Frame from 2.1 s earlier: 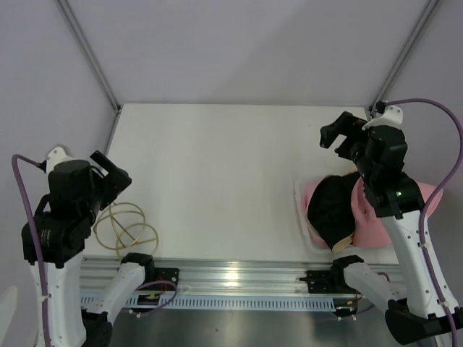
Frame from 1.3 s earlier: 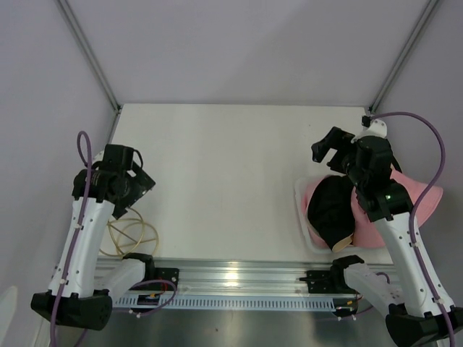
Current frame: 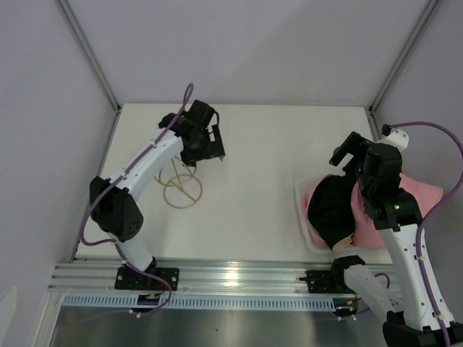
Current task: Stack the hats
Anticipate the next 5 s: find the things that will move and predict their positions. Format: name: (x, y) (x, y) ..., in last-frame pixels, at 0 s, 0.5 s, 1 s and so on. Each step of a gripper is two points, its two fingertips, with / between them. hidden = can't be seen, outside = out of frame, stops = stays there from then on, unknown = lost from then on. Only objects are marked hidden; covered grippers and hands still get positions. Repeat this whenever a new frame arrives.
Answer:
gold wire hat stand: (177, 180) (210, 186) (216, 189) stops
plain pink bucket hat: (323, 213) (323, 213) (323, 213) (323, 213) (323, 212) (318, 204) (292, 153) (267, 131) (248, 134) (226, 139) (204, 144)
pink bucket hat with strawberry emblem: (394, 208) (394, 208) (394, 208) (394, 208) (394, 208) (392, 207) (376, 201) stops
black bucket hat: (337, 210) (337, 210) (337, 210) (337, 210) (337, 209) (335, 204) (328, 184) (323, 190) stops
white plastic basket: (356, 213) (356, 213) (356, 213) (356, 213) (356, 213) (354, 211) (341, 201) stops
robot's left gripper: (197, 165)/(221, 159) (240, 171)/(266, 170) (248, 155)/(274, 157) (141, 124)/(170, 114) (142, 161)/(169, 151) (149, 164)/(175, 155) (158, 140)/(183, 137) (208, 120)/(226, 133) (240, 125)/(241, 125) (217, 101)/(217, 101) (177, 134)/(177, 134)
robot's right gripper: (337, 149)/(364, 162) (345, 152)/(371, 166) (349, 158)/(375, 173) (302, 162)/(325, 170) (298, 182)/(319, 189) (309, 173)/(309, 173) (294, 116)/(294, 116) (278, 97)/(278, 97) (275, 99)/(275, 99) (267, 98)/(267, 98) (231, 122)/(231, 122)

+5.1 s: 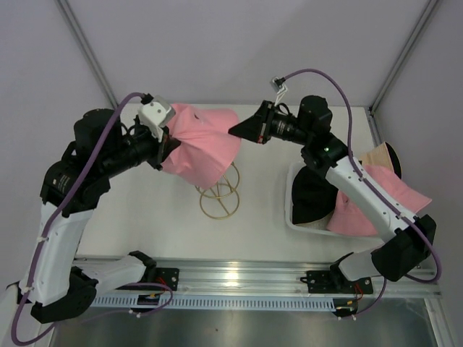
plain pink bucket hat: (200, 145) (235, 181) (238, 182) (235, 181) (236, 181) (239, 182) stops
pink bucket hat with strawberry emblem: (376, 201) (376, 201) (376, 201) (372, 201) (370, 202) (370, 202) (370, 202) (375, 200) (396, 200) (400, 212) (398, 214)
black bucket hat: (323, 190) (323, 190) (322, 190) (320, 190) (319, 190) (319, 190) (319, 190) (323, 191) (340, 199) (349, 208) (349, 210)
beige hat with black trim: (373, 173) (373, 173) (373, 172) (372, 173) (371, 174) (371, 174) (371, 174) (373, 172) (385, 169) (401, 184) (402, 187)
white plastic basket: (341, 201) (341, 201) (340, 201) (338, 201) (337, 201) (337, 201) (337, 201) (342, 200) (363, 202) (373, 216) (373, 218)
robot's left gripper: (177, 140)/(177, 140) (201, 159)/(201, 159) (195, 147)/(204, 151) (177, 179)/(195, 171) (186, 181)/(201, 172) (173, 146)/(191, 137) (173, 155)/(193, 147) (174, 156)/(193, 147) stops
robot's right gripper: (231, 129)/(231, 129) (267, 165)/(267, 165) (272, 185)/(272, 185) (263, 179)/(264, 179) (261, 156)/(282, 158) (299, 130)/(325, 136) (274, 156)/(295, 155) (286, 173)/(296, 172) (306, 188)/(308, 187) (311, 194)/(323, 195) (333, 149)/(361, 161)

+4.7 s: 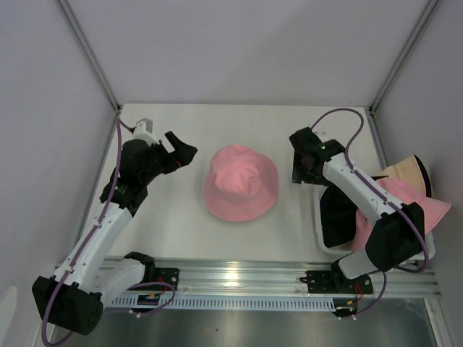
pink bucket hat with strawberry emblem: (398, 214) (398, 214) (398, 214) (396, 205) (387, 166) (275, 121) (251, 123) (245, 154) (241, 173) stops
beige hat with black trim: (402, 187) (402, 187) (402, 187) (402, 191) (399, 202) stops
robot's left gripper: (175, 157)/(195, 149) (173, 158)/(193, 150) (172, 158)/(194, 152) (169, 158)/(191, 151) (170, 158)/(191, 151) (168, 158)/(190, 150) (155, 157)/(178, 147) (149, 157)/(171, 147) (158, 160)/(179, 151) (176, 169)/(192, 159) (185, 175)/(197, 163)
robot's right gripper: (303, 182)/(325, 184) (370, 161)/(397, 180) (385, 181)/(409, 200) (391, 189)/(393, 190) (389, 125)/(389, 125) (276, 97)/(276, 97) (254, 98)/(254, 98) (244, 123)/(244, 123) (250, 146)/(262, 148) (281, 145)/(301, 152) (269, 145)/(281, 153)

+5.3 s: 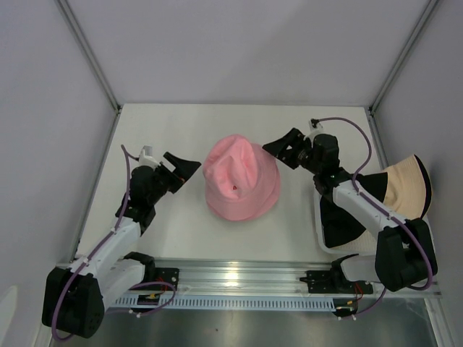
black bucket hat: (349, 210) (349, 210) (349, 210) (349, 210) (349, 210) (349, 210) (349, 210) (349, 210) (349, 210) (347, 204) (312, 166)
robot's left gripper: (188, 175)/(199, 163) (192, 176)/(202, 164) (195, 188)/(203, 175) (199, 189)/(202, 180) (209, 189)/(210, 186) (208, 189)/(208, 189) (203, 199)/(203, 199) (171, 177)/(189, 166) (170, 182)/(190, 174) stops
robot's right gripper: (264, 146)/(274, 153) (272, 159)/(272, 159) (275, 173)/(275, 173) (281, 174)/(281, 174) (278, 177)/(278, 177) (278, 178)/(278, 178) (277, 178)/(281, 180) (337, 124)/(364, 137) (335, 173)/(359, 183) (349, 187)/(349, 187) (338, 118)/(338, 118)

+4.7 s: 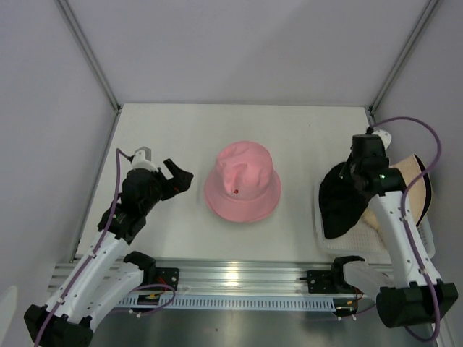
black bucket hat: (345, 198) (290, 143) (259, 126) (243, 139) (236, 157) stops
robot's left gripper: (170, 183)/(191, 174) (171, 175)/(191, 167) (166, 164)/(186, 156) (164, 164)/(185, 155) (169, 161)/(189, 153) (199, 162)/(215, 158) (203, 160)/(218, 157) (205, 162)/(221, 159) stops
robot's right gripper: (350, 173)/(350, 173) (311, 103)/(311, 103) (258, 110)/(258, 110) (254, 109)/(254, 109) (253, 135)/(253, 135) (251, 133)/(270, 134) (273, 126)/(296, 129) (268, 118)/(284, 123) (253, 116)/(262, 122) (251, 121)/(252, 122) (266, 118)/(266, 118)

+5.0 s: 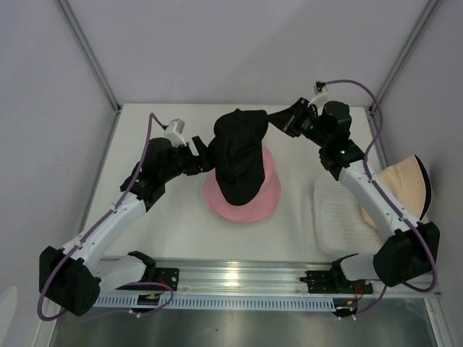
black bucket hat: (239, 155) (248, 164) (247, 168) (245, 170) (245, 171) (245, 171) (241, 173) (240, 177) stops
robot's left gripper: (205, 160)/(222, 157) (206, 159)/(224, 156) (201, 158)/(219, 154) (199, 171)/(209, 162) (204, 182)/(212, 171) (213, 171)/(213, 171) (196, 169)/(196, 169) (202, 187)/(202, 187) (201, 189)/(201, 189) (174, 173)/(197, 165) (166, 178)/(191, 174)
robot's right gripper: (267, 117)/(267, 117) (287, 135)/(287, 135) (288, 163)/(288, 163) (283, 165)/(283, 165) (282, 165)/(282, 165) (281, 166)/(281, 166) (281, 164)/(281, 164) (278, 170)/(278, 170) (278, 176)/(278, 176) (308, 145)/(335, 153) (366, 181)/(388, 198)

